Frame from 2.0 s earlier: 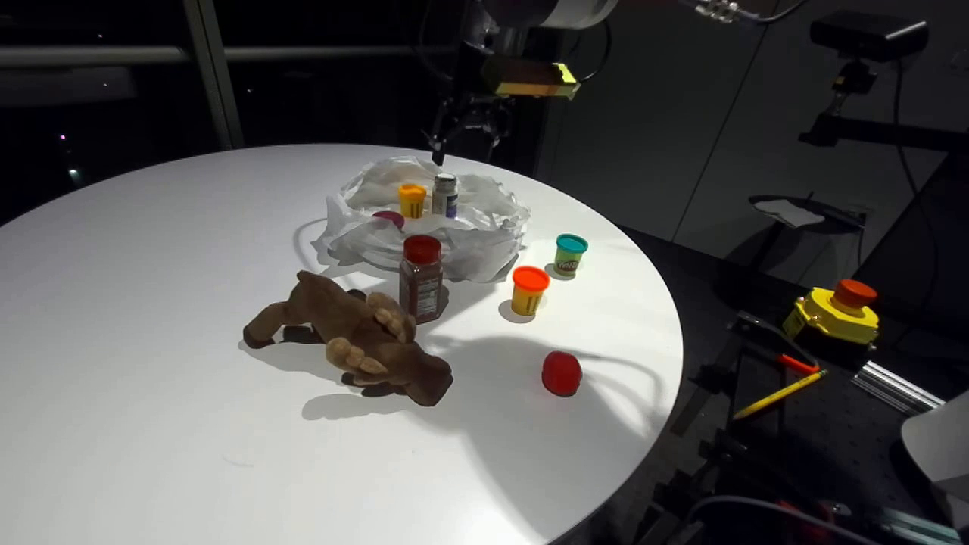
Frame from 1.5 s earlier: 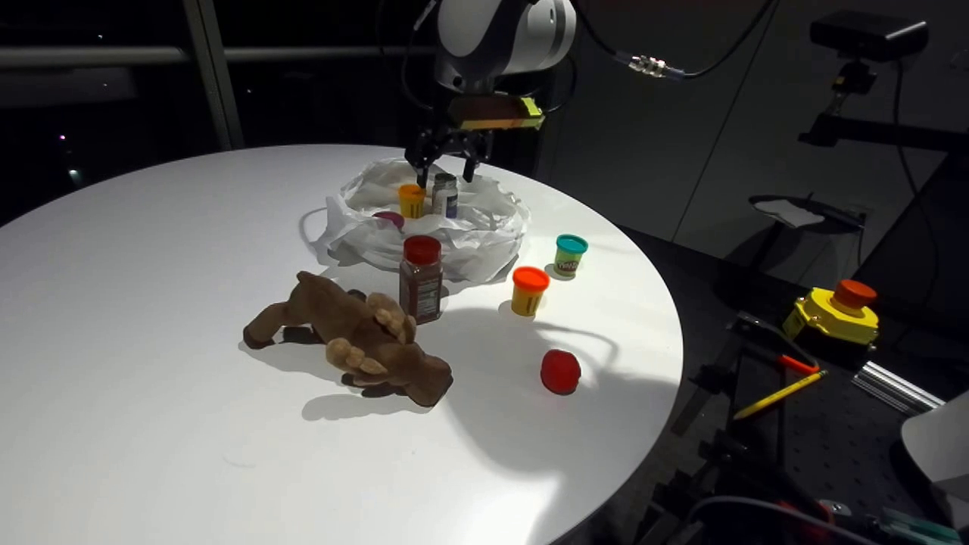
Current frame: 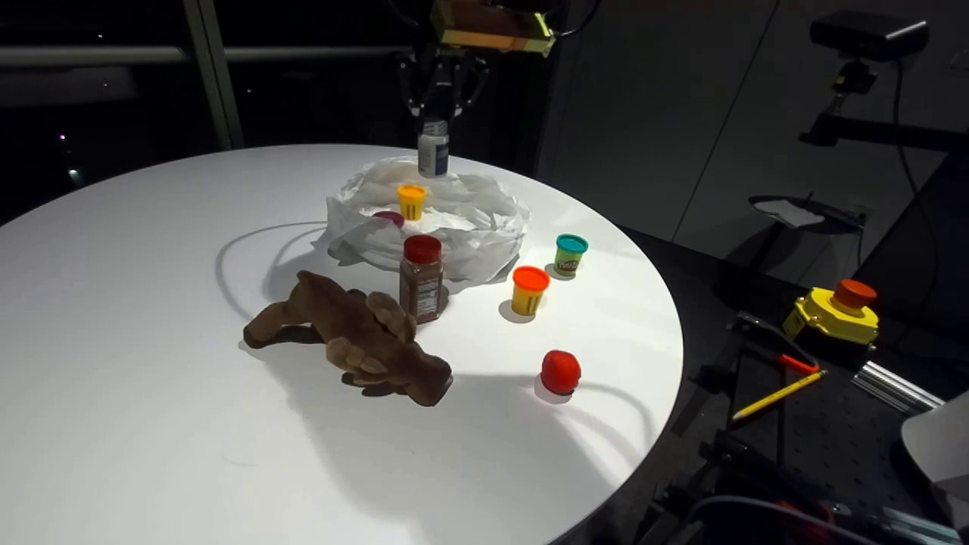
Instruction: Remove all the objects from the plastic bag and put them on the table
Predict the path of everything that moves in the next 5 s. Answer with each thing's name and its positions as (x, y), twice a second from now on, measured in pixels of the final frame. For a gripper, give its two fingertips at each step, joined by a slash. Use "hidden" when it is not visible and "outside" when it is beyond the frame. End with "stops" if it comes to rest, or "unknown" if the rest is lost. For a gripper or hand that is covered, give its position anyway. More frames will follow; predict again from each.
small white bottle: (433, 148) (487, 151) (570, 206) (596, 248) (594, 289) (565, 277) stops
gripper: (445, 127)/(420, 128) (499, 123)/(472, 122) (593, 186)/(570, 187) (608, 226)/(590, 229) (600, 265)/(585, 274) (569, 252)/(553, 262) (566, 206)/(533, 221) (525, 135)/(484, 136) (463, 173)/(416, 176) (445, 195)/(399, 201) (431, 191)/(385, 195)

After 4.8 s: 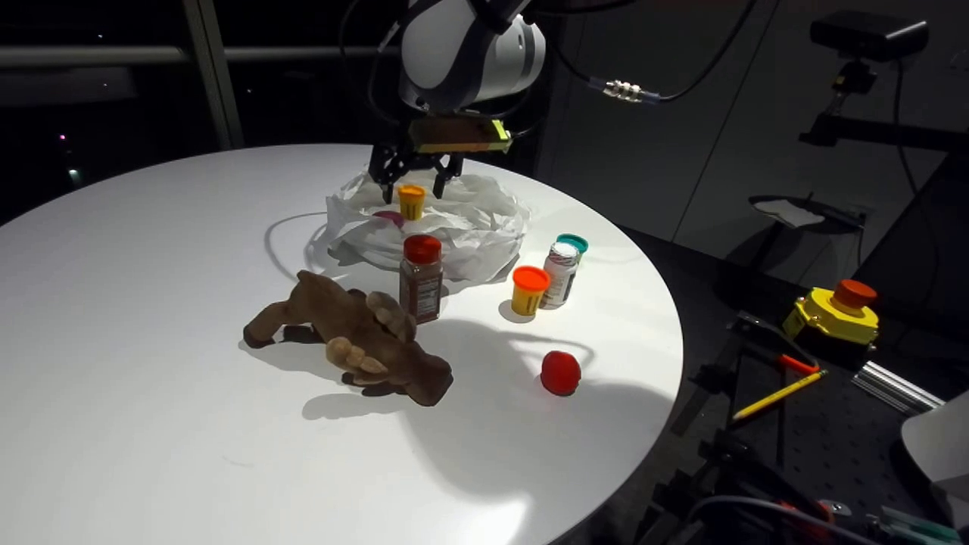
yellow tub with yellow-orange lid: (412, 201) (412, 201) (412, 201) (411, 194) (403, 159) (433, 155) (485, 211) (494, 263) (482, 287) (484, 299) (468, 294)
gripper: (435, 196)/(389, 201) (432, 183)/(388, 187) (435, 193)/(393, 196) (424, 196)/(399, 199) (413, 148)/(385, 149) (448, 147)/(417, 151) (497, 204)/(469, 212) (496, 257)/(476, 270) (485, 277)/(467, 293) (483, 299)/(467, 317) (473, 253)/(446, 279)

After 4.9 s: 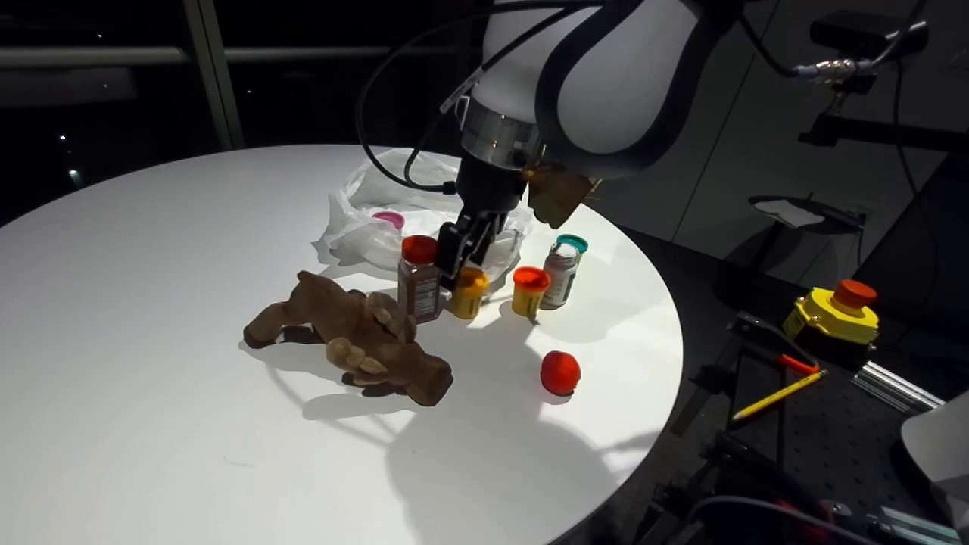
translucent purple jar: hidden (478, 244) (478, 244) (478, 244) (478, 244) (476, 239) (473, 230) (468, 220) (468, 235) (474, 285) (481, 335)
gripper: (472, 264)/(448, 288) (473, 208)/(439, 236) (474, 180)/(437, 200) (493, 224)/(457, 242) (484, 235)/(452, 250) (480, 232)/(461, 240) (461, 197)/(441, 204) (446, 162)/(422, 164) (473, 243)/(448, 251) (485, 305)/(460, 322) (478, 324)/(457, 344)

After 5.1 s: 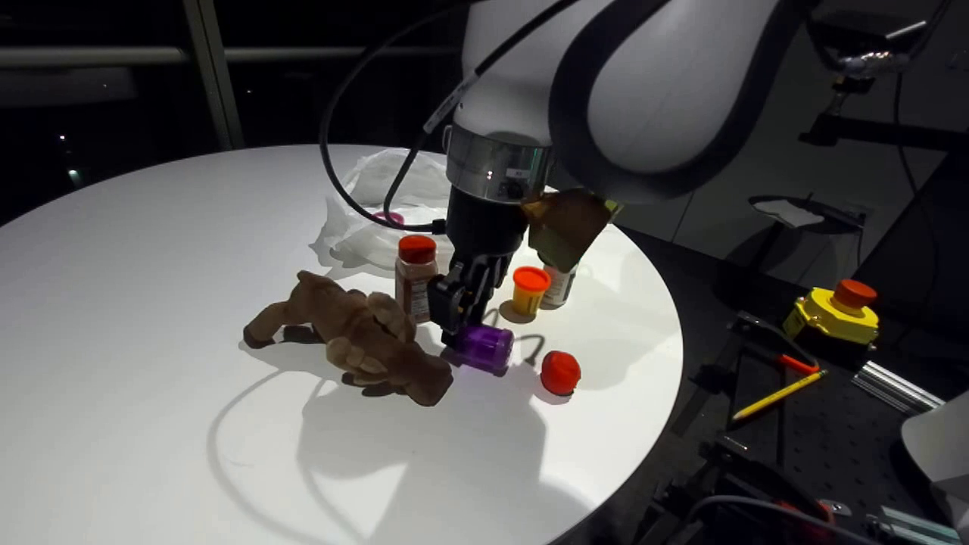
yellow tub with magenta lid: (389, 229) (389, 229) (389, 229) (389, 229) (389, 229) (389, 229) (389, 229) (389, 229) (389, 229) (389, 219) (387, 188)
gripper: (471, 323)/(452, 343) (462, 323)/(444, 345) (469, 305)/(432, 345) (452, 227)/(405, 255) (433, 159)/(380, 171) (419, 192)/(365, 198) (406, 186)/(349, 181) (412, 202)/(356, 195) (422, 223)/(367, 217) (411, 227)/(364, 222) (402, 224)/(371, 220)

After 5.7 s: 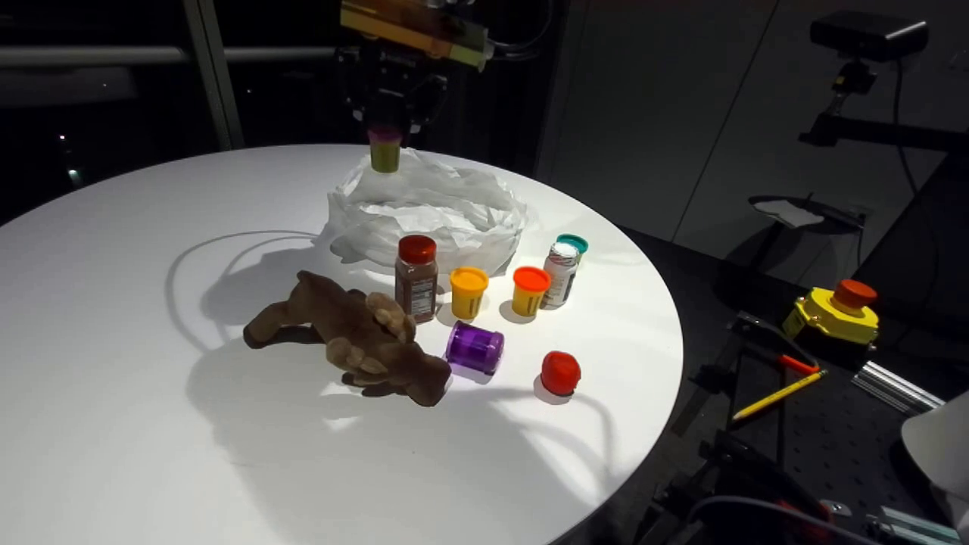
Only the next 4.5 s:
yellow tub with magenta lid: (385, 148) (451, 163) (553, 269) (569, 340) (527, 386) (488, 397) stops
gripper: (403, 143)/(367, 135) (470, 153)/(431, 148) (561, 255)/(532, 264) (574, 319)/(562, 343) (527, 368)/(515, 397) (489, 376)/(476, 406) (479, 368)/(463, 411) (462, 309)/(422, 349) (471, 171)/(396, 174) (487, 150)/(406, 150)

